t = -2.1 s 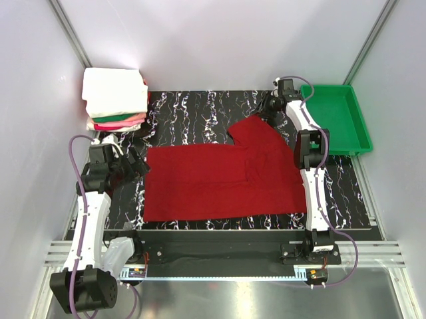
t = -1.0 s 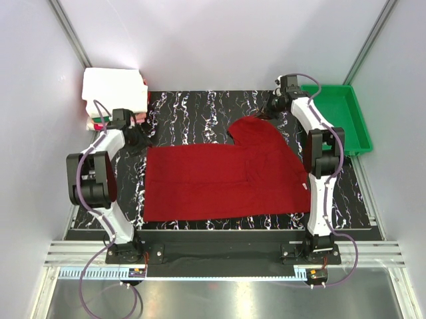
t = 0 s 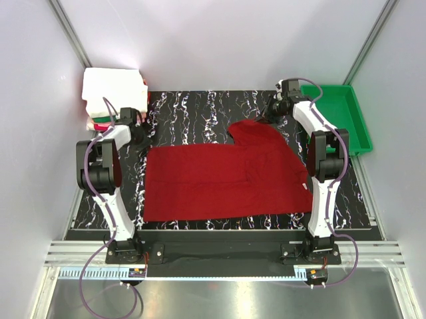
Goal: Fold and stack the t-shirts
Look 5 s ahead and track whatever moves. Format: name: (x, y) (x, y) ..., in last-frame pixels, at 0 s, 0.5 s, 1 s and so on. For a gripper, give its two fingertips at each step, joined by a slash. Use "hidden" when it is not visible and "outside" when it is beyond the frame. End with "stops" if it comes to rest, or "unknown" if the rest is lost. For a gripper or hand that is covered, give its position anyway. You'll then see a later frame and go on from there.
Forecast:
dark red t-shirt: (230, 176) (230, 177) (228, 182) (228, 187) (229, 191) (228, 192) (227, 191) (217, 173) (221, 163) stops
robot's left gripper: (150, 149)/(150, 149) (151, 146)/(151, 146) (148, 152)/(148, 152) (146, 159)/(146, 159) (145, 166)/(145, 166) (131, 172)/(145, 166) (159, 177)/(170, 174) (165, 185)/(175, 182) (204, 220)/(214, 218) (193, 206)/(207, 202) (183, 208)/(198, 205)
robot's right gripper: (255, 121)/(255, 121) (260, 122)/(260, 122) (272, 149)/(272, 149) (281, 160)/(281, 160) (290, 179)/(290, 179) (284, 183)/(298, 201) (268, 179)/(283, 193) (247, 141)/(260, 153) (215, 104)/(224, 114) (216, 97)/(224, 107) (242, 140)/(256, 148)

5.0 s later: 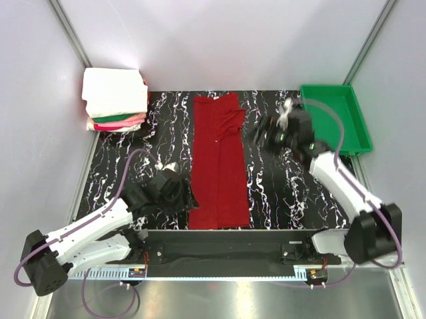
dark red t-shirt: (219, 161) (219, 161) (219, 161) (219, 161) (219, 163) (218, 153) (218, 145) (218, 143) stops
robot's left gripper: (183, 209)/(198, 205) (178, 221)/(192, 217) (186, 220)/(198, 216) (194, 223)/(194, 223) (199, 218)/(199, 218) (192, 180)/(192, 180) (194, 158)/(194, 158) (197, 146)/(199, 145) (180, 140)/(189, 137) (184, 184)/(193, 180) (188, 182)/(197, 177)
robot's right gripper: (242, 141)/(256, 149) (248, 221)/(259, 226) (245, 223)/(248, 225) (246, 224)/(246, 224) (252, 215)/(252, 215) (251, 171)/(251, 171) (245, 150)/(245, 150) (241, 142)/(246, 144) (247, 136)/(258, 142) (247, 176)/(258, 183) (243, 177)/(249, 182)

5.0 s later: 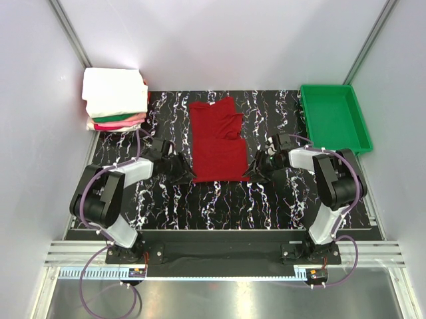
dark red t-shirt: (218, 141) (218, 142) (221, 155) (223, 173) (222, 175) (222, 170) (222, 159) (222, 156) (220, 159) (219, 162) (220, 179)
robot's left gripper: (188, 182)/(197, 177) (202, 181)/(202, 181) (204, 192)/(204, 192) (201, 210)/(201, 210) (194, 184)/(194, 184) (193, 163)/(193, 163) (200, 146)/(200, 145) (186, 129)/(199, 118) (194, 155)/(209, 146) (201, 174)/(215, 167) (193, 184)/(211, 181)
robot's right gripper: (243, 177)/(249, 182) (244, 180)/(244, 180) (252, 190)/(252, 190) (260, 201)/(260, 201) (257, 175)/(257, 175) (250, 150)/(250, 150) (242, 138)/(242, 138) (247, 125)/(256, 132) (228, 150)/(234, 154) (233, 175)/(237, 178) (242, 173)/(251, 177)

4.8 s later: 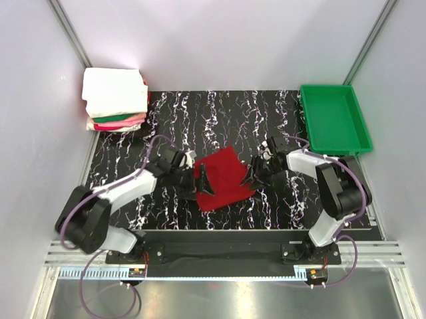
dark red t-shirt: (220, 179) (220, 179) (212, 177) (212, 177) (212, 177) (213, 178) (201, 167) (177, 141) (159, 117) (145, 94) (129, 81)
robot's left gripper: (197, 197)/(214, 193) (193, 180)/(212, 176) (181, 170)/(200, 165) (170, 184)/(188, 176) (182, 170)/(192, 164) (194, 170)/(195, 170) (186, 156)/(187, 156) (167, 137)/(168, 137) (150, 95)/(150, 95) (133, 77)/(133, 77) (112, 63)/(112, 62)
robot's right gripper: (241, 184)/(248, 189) (235, 156)/(243, 160) (233, 181)/(238, 185) (234, 181)/(239, 185) (234, 186)/(239, 190) (233, 186)/(237, 190) (234, 183)/(238, 187) (240, 182)/(244, 185) (244, 191)/(249, 194) stops

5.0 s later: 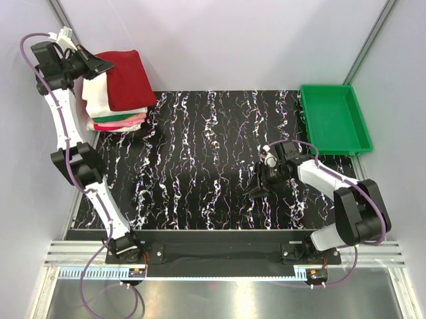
dark red t-shirt: (127, 80) (123, 83) (120, 87) (118, 88) (116, 88) (116, 88) (115, 89) (113, 87) (111, 86) (111, 88) (112, 90)
robot's left gripper: (112, 63)/(112, 63) (103, 63)/(103, 63) (92, 67)/(93, 67) (84, 86)/(99, 75) (72, 100)/(84, 86) (91, 108)/(100, 96) (104, 109)/(106, 106) (93, 96)/(94, 94) (88, 98)/(89, 96) (83, 104)/(90, 95) (74, 125)/(87, 107)

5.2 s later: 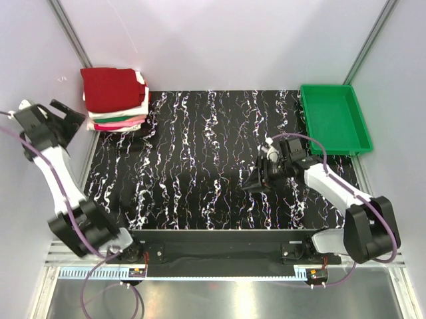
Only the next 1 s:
robot's left gripper: (71, 136)/(84, 116) (113, 170)/(131, 157) (116, 177)/(134, 166)
robot's right gripper: (243, 187)/(248, 191) (247, 169)/(253, 171) (254, 178)/(261, 181)

